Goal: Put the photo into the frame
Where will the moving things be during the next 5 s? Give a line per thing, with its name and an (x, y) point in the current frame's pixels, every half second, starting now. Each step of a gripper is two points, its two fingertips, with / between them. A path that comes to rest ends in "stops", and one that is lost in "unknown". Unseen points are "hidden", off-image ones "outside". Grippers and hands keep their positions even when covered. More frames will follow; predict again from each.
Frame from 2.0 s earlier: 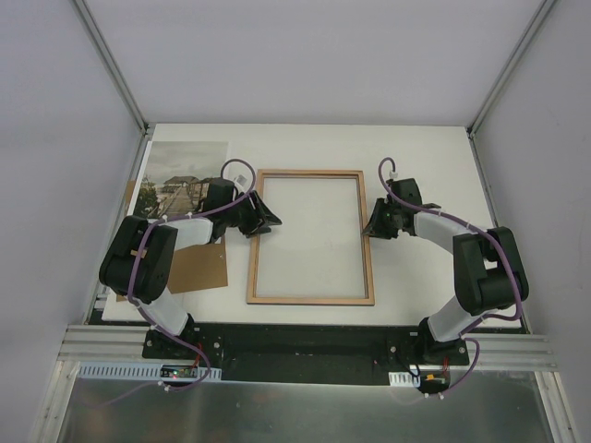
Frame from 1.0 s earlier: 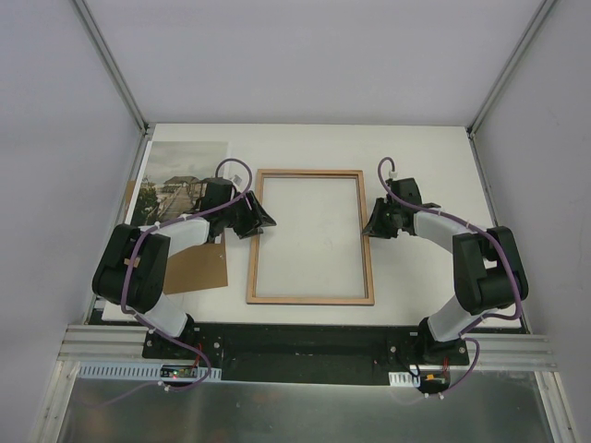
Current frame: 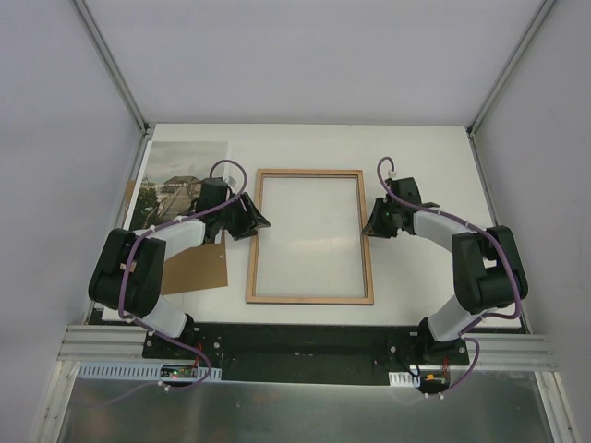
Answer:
wooden picture frame: (310, 235) (310, 235) (310, 235) (310, 235) (311, 235) (321, 234) (341, 231) (362, 229) (374, 231) stops
robot's left gripper: (259, 231)/(269, 224) (258, 231)/(268, 224) (254, 231)/(264, 224) (243, 244)/(251, 240) (242, 252)/(243, 251) (256, 239)/(257, 238) (280, 225)/(281, 225) (303, 216)/(304, 216) (314, 227)/(315, 227) (272, 218)/(282, 214) (197, 221)/(213, 207)
robot's right gripper: (363, 232)/(367, 233) (363, 232)/(366, 233) (363, 231)/(368, 233) (361, 229)/(371, 232) (364, 226)/(372, 228) (365, 226)/(373, 228) (366, 225)/(373, 227) (366, 225)/(373, 227) (366, 224)/(374, 226) (364, 225)/(372, 227) (315, 203)/(327, 205)

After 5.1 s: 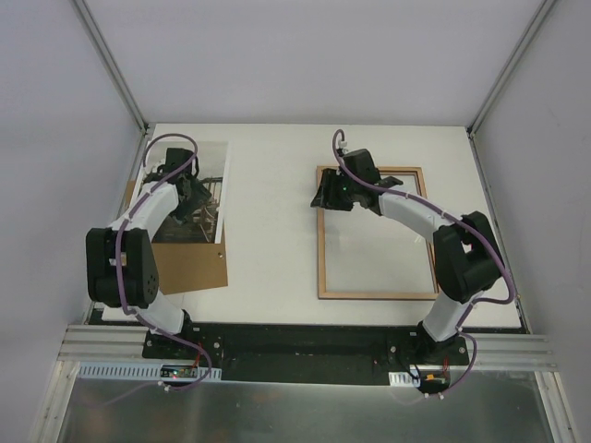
photo print: (180, 191) (180, 191) (182, 192) (187, 193) (200, 194) (218, 198) (232, 202) stops
brown backing board: (174, 234) (174, 234) (175, 234) (179, 235) (194, 237) (211, 241) (223, 245) stops
robot's left gripper: (189, 218)/(205, 204) (198, 227)/(213, 214) (215, 227)/(228, 214) (224, 229)/(238, 218) (238, 231)/(253, 222) (265, 240)/(281, 233) (257, 240)/(274, 231) (197, 203)/(209, 188) (187, 199)/(196, 184) stops
robot's right gripper: (313, 204)/(325, 206) (321, 213)/(333, 214) (326, 218)/(339, 219) (329, 217)/(341, 218) (334, 221)/(347, 223) (335, 222)/(348, 224) (319, 213)/(330, 216) (283, 209)/(295, 214) (273, 205)/(286, 212) (267, 201)/(279, 208) (267, 201)/(273, 205)

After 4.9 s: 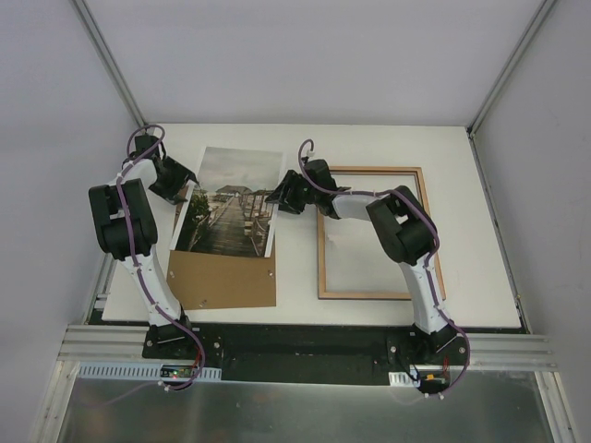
photo print: (231, 201) (231, 199) (256, 184) (316, 192) (375, 201) (407, 203) (388, 207) (374, 215) (364, 218) stops
robot's left gripper: (188, 198)/(197, 184) (190, 197)/(199, 182) (196, 176)/(208, 160) (241, 201)/(256, 189) (262, 213)/(279, 203) (261, 213)/(279, 203) (257, 216)/(274, 205) (269, 220)/(285, 208) (290, 217)/(303, 204) (309, 200)/(318, 190) (318, 193)/(318, 193)
robot's right gripper: (266, 200)/(274, 206) (267, 200)/(267, 200) (282, 177)/(282, 177) (385, 170)/(385, 170) (431, 192)/(431, 192) (385, 183)/(385, 183) (354, 195)/(355, 194) (331, 212)/(355, 206) (367, 200)/(395, 202) (380, 207)/(407, 209) (380, 209)/(406, 211)

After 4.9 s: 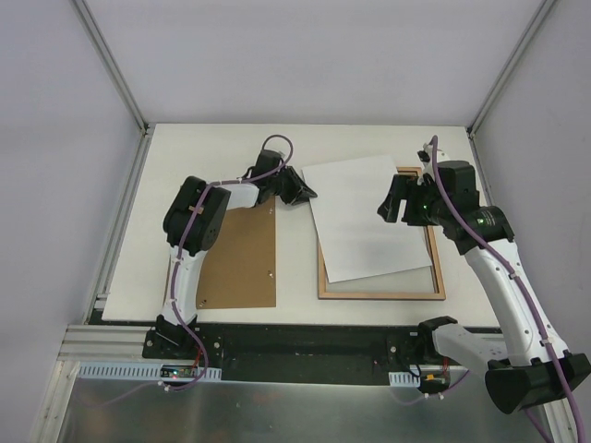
robot's left gripper: (315, 197)/(317, 195) (325, 186)/(325, 186) (327, 193)/(327, 193) (316, 191)/(316, 191) (322, 179)/(322, 179) (324, 188)/(324, 188) (324, 186)/(324, 186) (320, 194)/(320, 194) (322, 188)/(322, 188) (318, 187)/(318, 187) (312, 184)/(312, 184)
robot's right gripper: (380, 209)/(407, 211) (379, 209)/(406, 211) (380, 210)/(407, 211) (379, 210)/(406, 211) (379, 210)/(406, 212) (379, 210)/(406, 212) (379, 210)/(406, 212) (387, 207)/(415, 211) (434, 208)/(457, 225) (424, 217)/(444, 235) (408, 212)/(427, 228)

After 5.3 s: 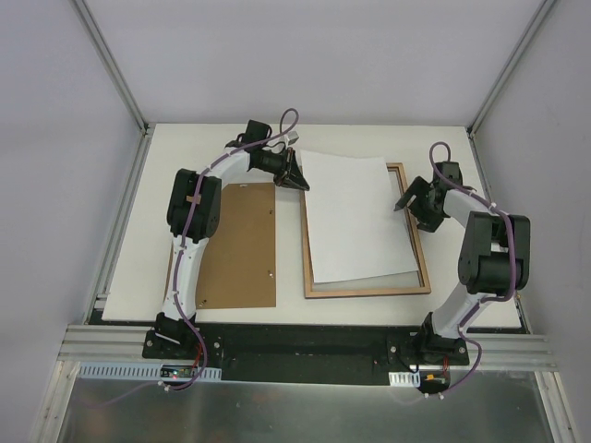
robot's left gripper: (312, 187)/(312, 187) (311, 191)/(311, 191) (305, 191)/(305, 191) (307, 205)/(310, 203) (309, 203)/(309, 203) (306, 192)/(306, 192) (309, 200)/(309, 200) (313, 202)/(313, 202) (313, 206)/(313, 206) stops

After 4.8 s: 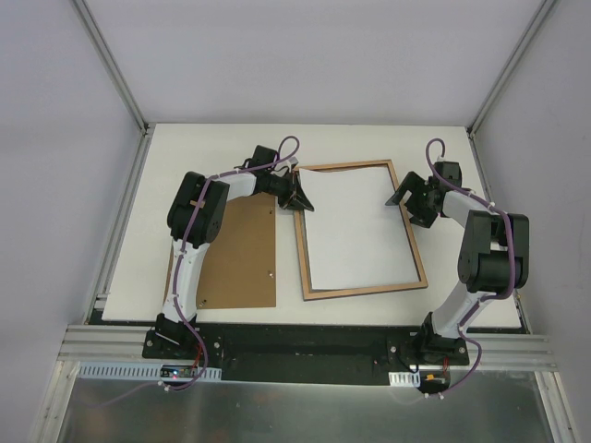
robot's left gripper: (315, 209)/(315, 209) (313, 210)/(316, 207) (304, 208)/(312, 202) (274, 211)/(285, 207) (235, 242)/(245, 236) (211, 248)/(220, 240) (206, 252)/(215, 244) (206, 253)/(215, 245) (206, 253)/(215, 245) (208, 253)/(218, 246) (214, 256)/(224, 249)
robot's right gripper: (388, 203)/(408, 219) (388, 203)/(408, 219) (388, 203)/(408, 219) (388, 206)/(411, 221) (327, 215)/(354, 218) (271, 217)/(289, 215) (270, 207)/(280, 207) (269, 205)/(278, 205) (271, 207)/(278, 207) (271, 211)/(275, 210) (276, 209)/(276, 209)

